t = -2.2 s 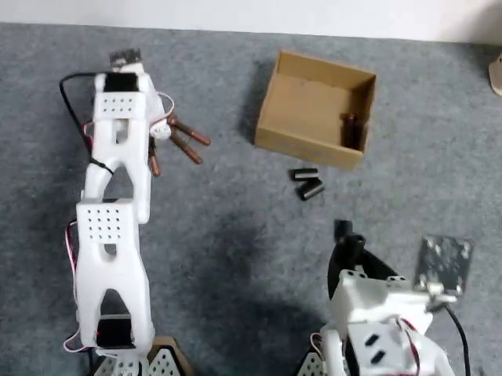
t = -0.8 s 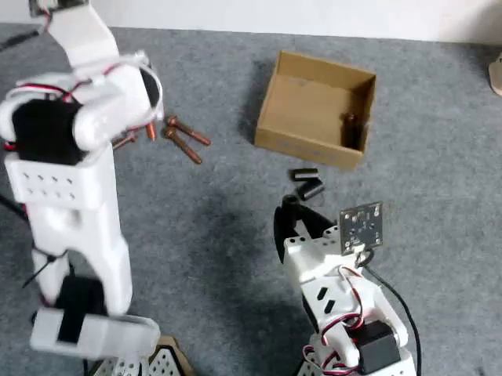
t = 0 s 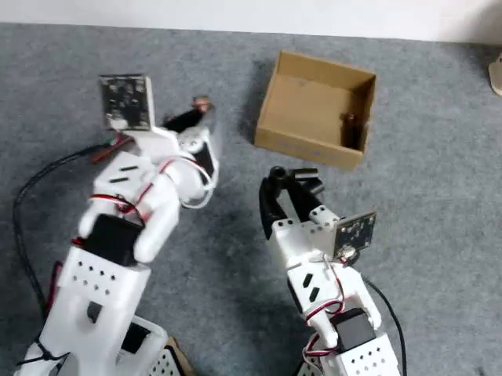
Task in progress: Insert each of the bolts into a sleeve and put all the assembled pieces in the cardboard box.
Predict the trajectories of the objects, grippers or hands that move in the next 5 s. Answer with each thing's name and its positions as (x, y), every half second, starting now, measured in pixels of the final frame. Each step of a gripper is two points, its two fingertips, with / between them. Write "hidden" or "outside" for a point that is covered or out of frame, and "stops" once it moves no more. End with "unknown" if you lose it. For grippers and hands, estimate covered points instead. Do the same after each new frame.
copper bolt: (204, 133) (248, 148) (261, 154) (253, 153) (267, 168) (281, 184) (297, 194) (318, 175) (329, 130) hidden hidden
black sleeve: (277, 179) hidden hidden hidden hidden hidden (297, 198) (317, 177) (329, 131) hidden hidden
left gripper: (199, 113)/(213, 110) (246, 130)/(259, 129) (259, 136)/(272, 136) (251, 136)/(264, 136) (224, 161)/(253, 161) (196, 185)/(242, 186) (174, 205)/(233, 208) stops
right gripper: (265, 180)/(285, 177) (252, 194)/(273, 188) (246, 198)/(266, 192) (243, 197)/(263, 190) (257, 196)/(276, 192) (271, 196)/(290, 193) (286, 194)/(306, 193) (306, 177)/(326, 177) (318, 131)/(338, 131) (323, 127)/(343, 128) (328, 123)/(348, 125)

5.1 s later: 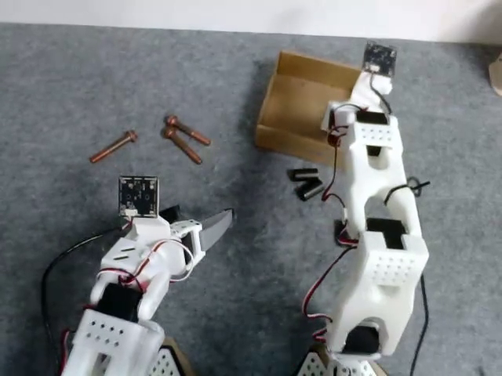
copper bolt: hidden hidden (318, 126) (312, 127) (307, 128) stops
black sleeve: hidden hidden (319, 127) (313, 128) (308, 129) stops
left gripper: (178, 207)/(233, 210) (178, 207)/(233, 210) (178, 207)/(233, 210) (178, 207)/(233, 210) (178, 207)/(233, 210) (178, 207)/(233, 210) (178, 207)/(233, 210) (178, 207)/(233, 210) (153, 199)/(209, 194) (136, 185)/(193, 176) (134, 169)/(186, 159)
right gripper: (329, 122)/(349, 125) (325, 124)/(354, 132) (319, 134)/(353, 145) (311, 155)/(343, 167) (304, 176)/(333, 189) (303, 185)/(328, 198) (305, 185)/(325, 198) (307, 185)/(322, 199) (295, 195)/(312, 205) (289, 198)/(306, 206) (292, 192)/(309, 200)

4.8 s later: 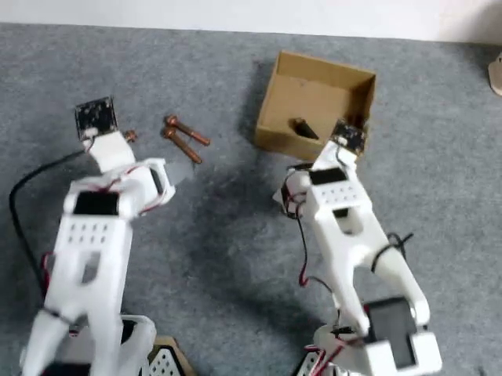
copper bolt: (182, 145) (182, 145) (182, 145) (182, 145) (182, 145) (181, 147) (182, 148) (184, 151) (187, 154) (214, 144) (224, 139)
black sleeve: hidden hidden hidden hidden hidden hidden hidden hidden (287, 188) (263, 197) (252, 191)
left gripper: (135, 172)/(190, 163) (132, 164)/(180, 152) (130, 157)/(171, 142) (144, 155)/(177, 140) (162, 154)/(186, 141) (172, 150)/(186, 142) (175, 148)/(185, 142) (178, 148)/(189, 144) (180, 147)/(192, 146) (208, 142)/(221, 141) (218, 138)/(232, 135)
right gripper: (291, 194)/(308, 202) (293, 190)/(311, 197) (296, 185)/(313, 192) (296, 184)/(314, 191) (296, 184)/(314, 191) (296, 184)/(314, 191) (295, 184)/(312, 191) (285, 184)/(304, 188) (276, 183)/(296, 186) (253, 194)/(272, 191) (241, 188)/(260, 182)

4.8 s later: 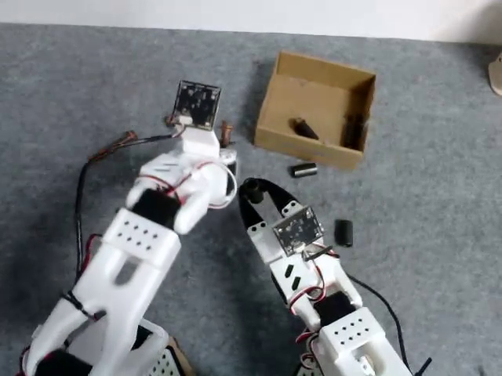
copper bolt: (225, 147) (223, 127) (234, 142) (242, 160) (240, 176) (221, 164) (203, 153) (196, 148) stops
left gripper: (219, 146)/(231, 145) (217, 125)/(232, 121) (229, 140)/(243, 136) (237, 155)/(254, 152) (236, 167)/(256, 165) (210, 160)/(238, 156) (184, 154)/(220, 146) (147, 156)/(185, 143) (120, 166)/(156, 150) (98, 152)/(135, 150) (100, 136)/(130, 150)
right gripper: (242, 188)/(260, 182) (240, 189)/(260, 182) (240, 190)/(260, 183) (243, 188)/(263, 182) (251, 184)/(270, 178) stops

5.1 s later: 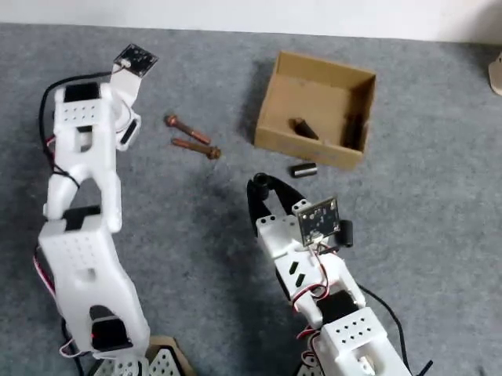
copper bolt: hidden hidden hidden hidden hidden hidden (194, 154) (202, 155) (227, 150) (230, 156) (233, 162)
black sleeve: (261, 186) (261, 186) (261, 186) (261, 186) (257, 188) (246, 197) (238, 203) (242, 201) stops
left gripper: (100, 133)/(129, 150) (104, 137)/(124, 153) (109, 142)/(121, 150) (104, 143)/(114, 146) (104, 142)/(115, 143) (151, 142)/(163, 144) (190, 143)/(202, 145) (198, 144)/(211, 145) (222, 136)/(237, 132) (225, 142)/(240, 140) (229, 149)/(243, 147)
right gripper: (250, 183)/(269, 178) (250, 183)/(269, 178) (250, 183)/(269, 178) (250, 183)/(269, 178) (247, 185)/(266, 180) (236, 195)/(255, 189) (227, 202)/(246, 196) (231, 200)/(249, 194) stops

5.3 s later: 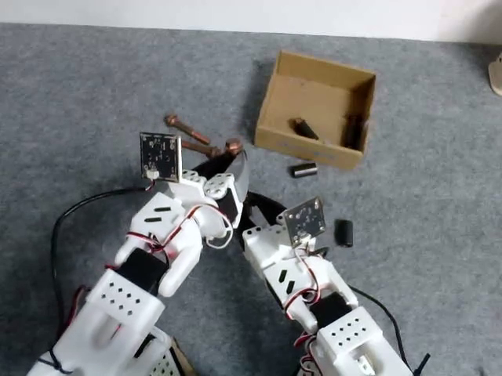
copper bolt: (235, 166) (251, 180) (260, 198) (285, 203) (306, 182) (328, 131) (331, 97) (337, 114) hidden hidden hidden
black sleeve: (244, 201) (253, 198) (260, 201) (285, 206) (306, 185) (327, 134) (330, 100) hidden hidden hidden hidden
left gripper: (231, 154)/(245, 152) (239, 182)/(275, 188) (213, 183)/(267, 189) (159, 194)/(210, 184) (154, 195)/(206, 183) (154, 195)/(206, 183) (153, 197)/(206, 188) stops
right gripper: (234, 200)/(252, 194) (243, 196)/(262, 191) (249, 197)/(269, 193) (274, 201)/(294, 200) (294, 178)/(314, 180) (315, 130)/(336, 132) (320, 97)/(340, 99) (327, 115)/(347, 117) (323, 122)/(346, 131) (319, 129)/(346, 144) (315, 135)/(345, 155)

